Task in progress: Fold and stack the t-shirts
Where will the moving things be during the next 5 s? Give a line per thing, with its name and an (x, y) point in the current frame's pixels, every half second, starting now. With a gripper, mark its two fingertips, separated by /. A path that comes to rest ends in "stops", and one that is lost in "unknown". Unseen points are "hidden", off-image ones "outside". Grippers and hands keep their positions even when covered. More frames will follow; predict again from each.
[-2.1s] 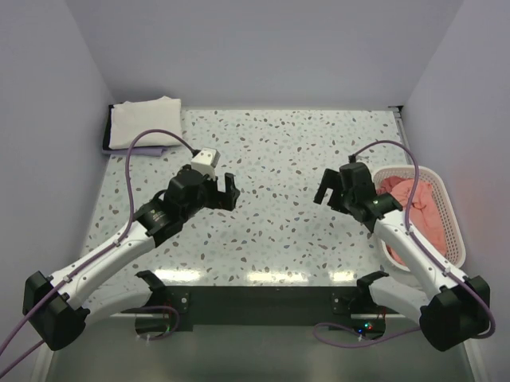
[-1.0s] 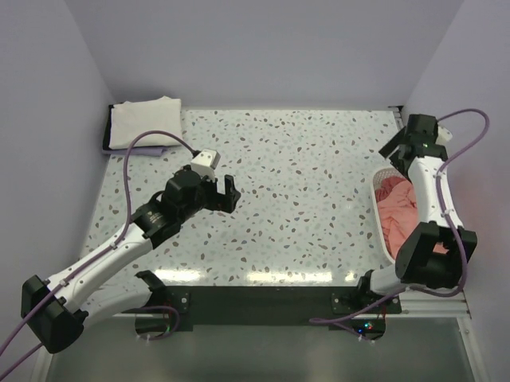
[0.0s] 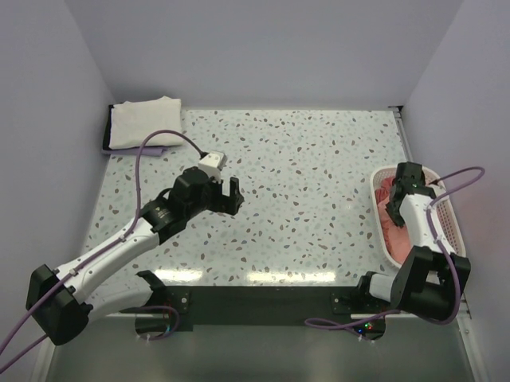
salmon pink t-shirt: (410, 220) (405, 205) (360, 165) (287, 164) (241, 194) (237, 193) (237, 193) (237, 193) (239, 191) (246, 189) (253, 190)
robot's left gripper: (217, 190)/(242, 198) (220, 192)/(244, 200) (217, 189)/(242, 197) (205, 183)/(232, 188) (204, 212)/(229, 211) (185, 232)/(209, 221) (180, 235)/(203, 221) (183, 227)/(196, 220) (193, 215)/(193, 215) (195, 204)/(195, 204) (193, 193)/(193, 193)
robot's right gripper: (396, 219)/(398, 222) (404, 169)/(404, 169) (375, 81)/(375, 81) (282, 105)/(282, 105) (289, 180)/(306, 182) (298, 217)/(314, 221) (290, 208)/(304, 212) (292, 207)/(300, 210) (301, 207)/(301, 207) (310, 199)/(311, 199) (318, 197)/(319, 197)

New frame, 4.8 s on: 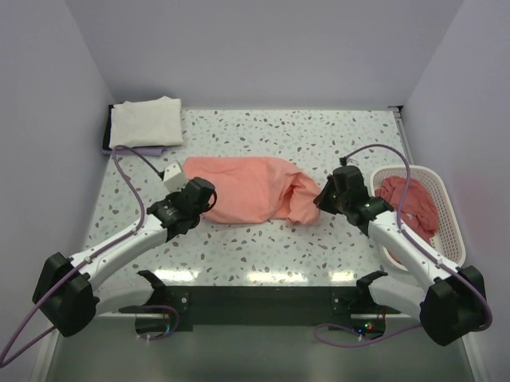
salmon pink t-shirt: (250, 189) (256, 190) (263, 191) (267, 191) (261, 182) (253, 162) (256, 162) (257, 167) (265, 173) (261, 179) (257, 181)
robot's left gripper: (195, 199)/(195, 199) (191, 183)/(191, 183) (189, 177)/(189, 177) (183, 170)/(183, 170) (173, 165)/(173, 165) (161, 144)/(161, 144) (137, 131)/(137, 131) (168, 140)/(168, 140) (173, 159)/(173, 159) (179, 164)/(179, 164) (181, 159)/(181, 159)
robot's right gripper: (316, 201)/(316, 201) (320, 188)/(320, 188) (326, 183)/(327, 183) (331, 177)/(331, 177) (334, 178)/(334, 178) (340, 153)/(340, 153) (369, 130)/(370, 130) (340, 152)/(340, 152) (341, 153)/(342, 153) (329, 163)/(344, 169) (314, 195)/(322, 198)

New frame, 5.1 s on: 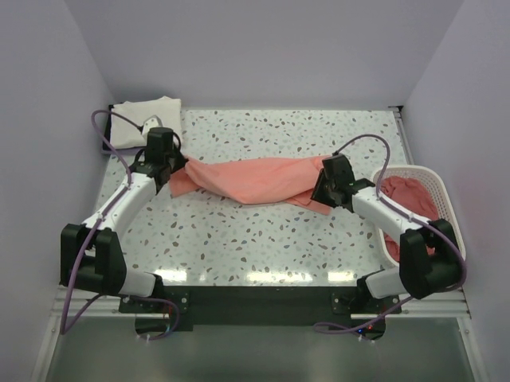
salmon pink t-shirt: (257, 181) (257, 181) (257, 181) (258, 181) (264, 185) (266, 164) (261, 112) (252, 145) (249, 157) stops
robot's left gripper: (181, 158)/(181, 158) (183, 159)/(183, 159) (182, 158)/(182, 158) (182, 159)/(182, 159) (180, 158)/(180, 158) (178, 153)/(178, 153) (162, 61)/(162, 61) (166, 151)/(171, 147) (161, 208)/(171, 195) (173, 209)/(182, 198) (173, 185)/(173, 185)
robot's right gripper: (312, 197)/(320, 199) (307, 202)/(314, 205) (304, 201)/(308, 203) (306, 202)/(306, 202) (327, 179)/(327, 179) (341, 151)/(341, 151) (368, 44)/(368, 44) (356, 135)/(356, 135) (342, 203)/(342, 203) (342, 196)/(342, 196) (349, 181)/(349, 181)

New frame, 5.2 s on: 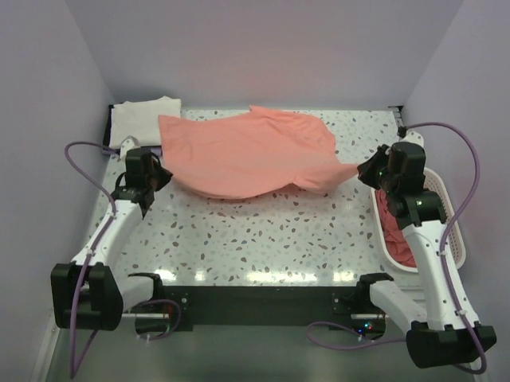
salmon pink t-shirt: (250, 153) (250, 164) (250, 164) (250, 164) (250, 165) (252, 164) (252, 163) (252, 163) (252, 167) (253, 172) (252, 176)
robot's left gripper: (167, 173)/(168, 172) (168, 197)/(179, 189) (169, 219)/(179, 209) (175, 201)/(175, 201) (165, 200)/(165, 200) (173, 181)/(183, 174) (165, 204)/(175, 195) (169, 204)/(178, 195) (175, 198)/(175, 198) (163, 207)/(163, 207) (154, 223)/(154, 223)
robot's right gripper: (360, 167)/(360, 167) (345, 180)/(345, 180) (344, 179)/(344, 179) (350, 177)/(350, 177) (359, 182)/(359, 182) (343, 167)/(343, 167) (341, 170)/(341, 170) (340, 170)/(340, 170) (341, 173)/(341, 173) (348, 195)/(348, 195) (347, 231)/(347, 231)

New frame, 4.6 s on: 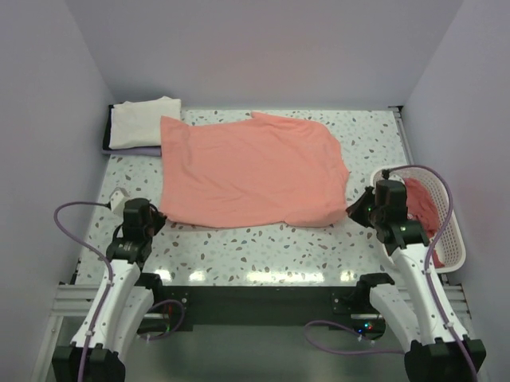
robot's left gripper: (160, 214)/(160, 214) (149, 219)/(149, 219) (142, 219)/(142, 219) (156, 210)/(156, 210) (159, 201)/(159, 201) (154, 197)/(154, 197) (151, 197)/(151, 197) (154, 198)/(154, 198) (155, 194)/(155, 194) (158, 190)/(158, 190) (152, 189)/(161, 174)
robot's right gripper: (348, 209)/(348, 209) (349, 232)/(349, 232) (356, 229)/(356, 229) (340, 208)/(340, 208) (337, 175)/(337, 175) (337, 173)/(337, 173) (336, 171)/(336, 171) (335, 168)/(335, 168) (338, 167)/(338, 167) (334, 167)/(334, 167) (318, 164)/(329, 171)

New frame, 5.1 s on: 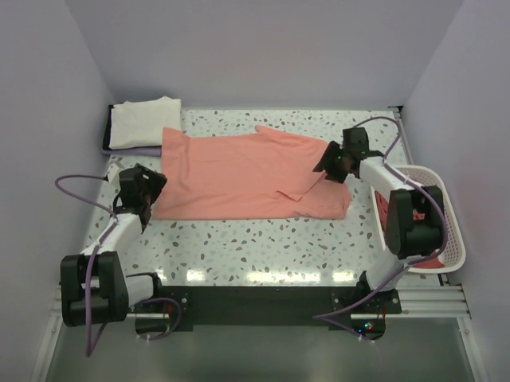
salmon pink t-shirt: (251, 176) (251, 176) (251, 176) (251, 176) (251, 176) (251, 176) (251, 176) (251, 176) (251, 176) (251, 178) (253, 189)
robot's left gripper: (153, 191)/(162, 176) (160, 202)/(170, 188) (161, 201)/(172, 187) (162, 202)/(173, 188) (162, 203)/(173, 189) (162, 204)/(173, 190) (152, 209)/(161, 197) (156, 217)/(162, 206) (160, 212)/(161, 211) (160, 213)/(160, 213) (156, 227)/(156, 227)
robot's right gripper: (314, 170)/(325, 177) (294, 188)/(305, 194) (290, 188)/(301, 194) (287, 189)/(298, 194) (279, 176)/(290, 182) (272, 155)/(283, 161) (294, 177)/(305, 182) (317, 210)/(327, 215) (328, 213)/(338, 220) (334, 212)/(334, 212) (345, 220)/(345, 220)

